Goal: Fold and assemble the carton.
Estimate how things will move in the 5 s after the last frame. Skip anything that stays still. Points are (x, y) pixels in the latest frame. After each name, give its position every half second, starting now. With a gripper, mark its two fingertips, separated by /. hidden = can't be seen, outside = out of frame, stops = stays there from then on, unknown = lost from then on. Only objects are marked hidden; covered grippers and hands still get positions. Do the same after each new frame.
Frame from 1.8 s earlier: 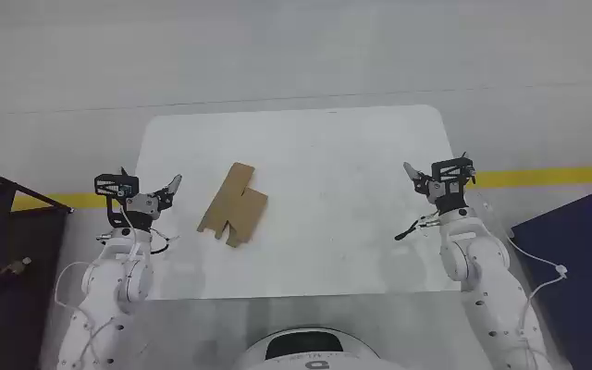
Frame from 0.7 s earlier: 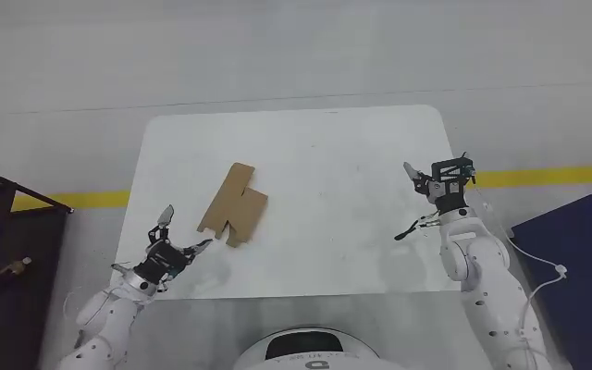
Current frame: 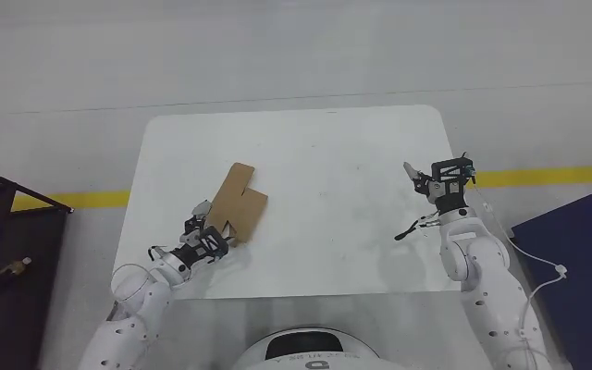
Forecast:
brown cardboard carton: (235, 205) (236, 203) (236, 201) (235, 197) (236, 195) (237, 194) (237, 193) (236, 192) (236, 192) stops
left gripper: (206, 201)/(235, 239) (213, 199)/(233, 234) (218, 196)/(231, 229) (216, 194)/(226, 223) (212, 198)/(221, 220) (208, 202)/(216, 217) (208, 201)/(215, 212) (210, 196)/(217, 207) (213, 191)/(219, 202) (218, 193)/(221, 199) (215, 189)/(217, 194)
right gripper: (404, 163)/(465, 153) (404, 163)/(465, 153) (404, 163)/(465, 153) (404, 163)/(465, 153) (404, 163)/(465, 153) (404, 163)/(465, 153) (404, 163)/(465, 153) (404, 163)/(465, 153) (404, 163)/(465, 153) (404, 163)/(465, 153) (393, 168)/(451, 154)

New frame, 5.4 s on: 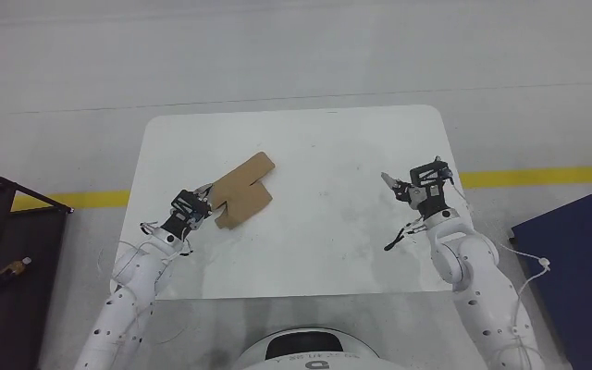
brown cardboard carton: (240, 190) (239, 190) (239, 190) (239, 191) (239, 190) (238, 190) (238, 190) (235, 188) (235, 184) (250, 172) (268, 165)
left gripper: (211, 184)/(213, 190) (189, 188)/(199, 196) (166, 192)/(185, 201) (154, 191)/(187, 207) (147, 190)/(192, 212) (149, 190)/(194, 212) (152, 190)/(196, 213) (153, 191)/(197, 214) (153, 190)/(197, 213) (155, 189)/(199, 213) (156, 195)/(198, 213)
right gripper: (382, 173)/(438, 156) (339, 185)/(384, 170) (295, 197)/(331, 183) (277, 196)/(302, 193) (267, 191)/(282, 200) (261, 191)/(272, 203) (254, 191)/(262, 206) (251, 192)/(256, 203) (255, 193)/(256, 197) (276, 186)/(277, 188) (292, 180)/(294, 183)

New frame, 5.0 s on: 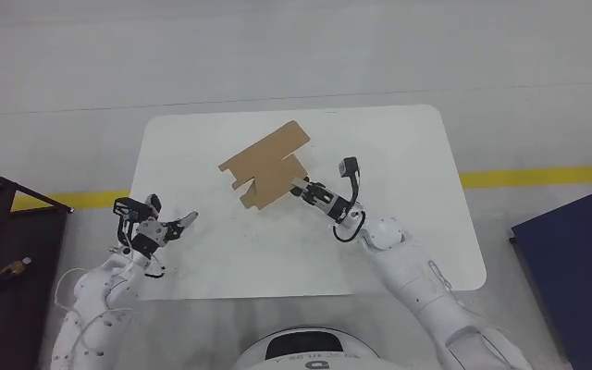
brown cardboard carton: (268, 165) (271, 163) (289, 154) (308, 144) (326, 136) (323, 140) (319, 146) (318, 150) (318, 154) (301, 146) (284, 136)
left gripper: (154, 195)/(197, 213) (181, 196)/(210, 213) (196, 199)/(207, 205) (211, 202)/(203, 197) (215, 197)/(204, 193) (230, 186)/(217, 185) (247, 178)/(238, 177) (264, 173)/(260, 171) (281, 167)/(283, 165) (270, 157)/(273, 154) (255, 149)/(257, 145)
right gripper: (292, 180)/(294, 183) (295, 181)/(297, 184) (314, 177)/(315, 180) (334, 174)/(334, 177) (350, 171)/(350, 173) (349, 175)/(349, 177) (345, 179)/(346, 182) (344, 183)/(345, 186) (343, 187)/(344, 190) (353, 187)/(351, 179) (366, 187)/(360, 169)

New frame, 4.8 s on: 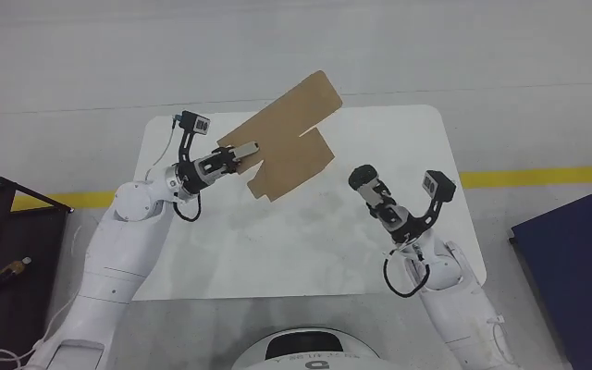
brown cardboard carton: (286, 138) (280, 133) (233, 89) (267, 93) (302, 97) (324, 108) (311, 112) (298, 116) (291, 118) (302, 129) (316, 149)
left gripper: (256, 150)/(258, 146) (253, 146)/(253, 142) (226, 111)/(217, 108) (256, 120)/(250, 120) (287, 129)/(283, 132) (307, 135)/(302, 138) (295, 137)/(288, 136) (283, 138)/(274, 135) (276, 142)/(269, 141) (284, 157)/(281, 160) (295, 176)/(290, 178)
right gripper: (362, 186)/(357, 169) (375, 190)/(367, 167) (375, 190)/(367, 167) (375, 190)/(367, 167) (375, 190)/(367, 167) (375, 190)/(367, 167) (375, 190)/(367, 167) (373, 189)/(366, 167) (365, 185)/(360, 164) (354, 177)/(348, 156) (354, 171)/(350, 159)

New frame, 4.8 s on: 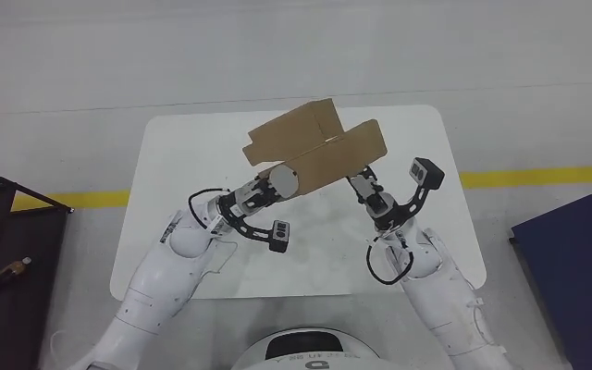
brown cardboard carton: (314, 148) (319, 152) (343, 142) (350, 137) (343, 139) (330, 141) (321, 143) (319, 144) (316, 145) (313, 147) (309, 150)
left gripper: (294, 176)/(290, 178) (295, 177)/(290, 179) (256, 177)/(247, 145) (262, 192)/(236, 137) (263, 201)/(234, 146) (268, 203)/(263, 174) (271, 203)/(283, 192) (270, 203)/(282, 190) (268, 203)/(280, 188) (274, 198)/(283, 186) (280, 193)/(286, 185)
right gripper: (354, 177)/(348, 156) (353, 162)/(354, 162) (379, 154)/(380, 156) (385, 150)/(386, 153) (376, 151)/(378, 155) (364, 152)/(366, 155) (355, 152)/(357, 156) (352, 153)/(354, 156) (350, 153)/(352, 157) (345, 155)/(347, 159) (340, 157)/(342, 161)

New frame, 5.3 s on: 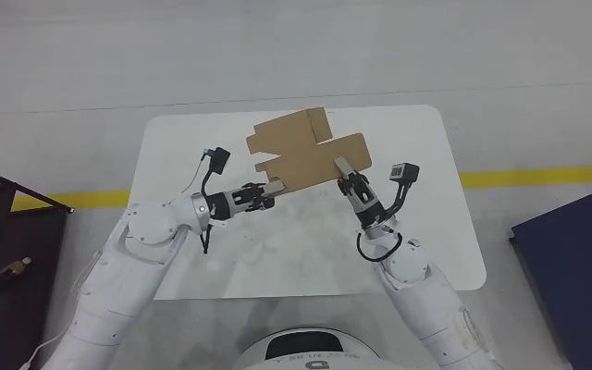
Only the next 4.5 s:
brown cardboard carton: (305, 153) (294, 160) (292, 159) (288, 159) (282, 159) (280, 169) (279, 177) (277, 174) (282, 176) (285, 179)
left gripper: (278, 193)/(284, 185) (276, 192)/(279, 187) (273, 192)/(275, 188) (271, 191)/(272, 187) (269, 189)/(269, 184) (266, 195)/(266, 191) (262, 199)/(264, 196) (259, 196)/(261, 191) (262, 202)/(265, 199) (264, 204)/(267, 200)
right gripper: (338, 158)/(339, 162) (324, 163)/(326, 167) (321, 163)/(323, 167) (340, 157)/(335, 165) (374, 147)/(354, 162) (361, 148)/(337, 168) (343, 153)/(314, 178) (349, 162)/(305, 188) (343, 160)/(302, 183) (326, 162)/(309, 177)

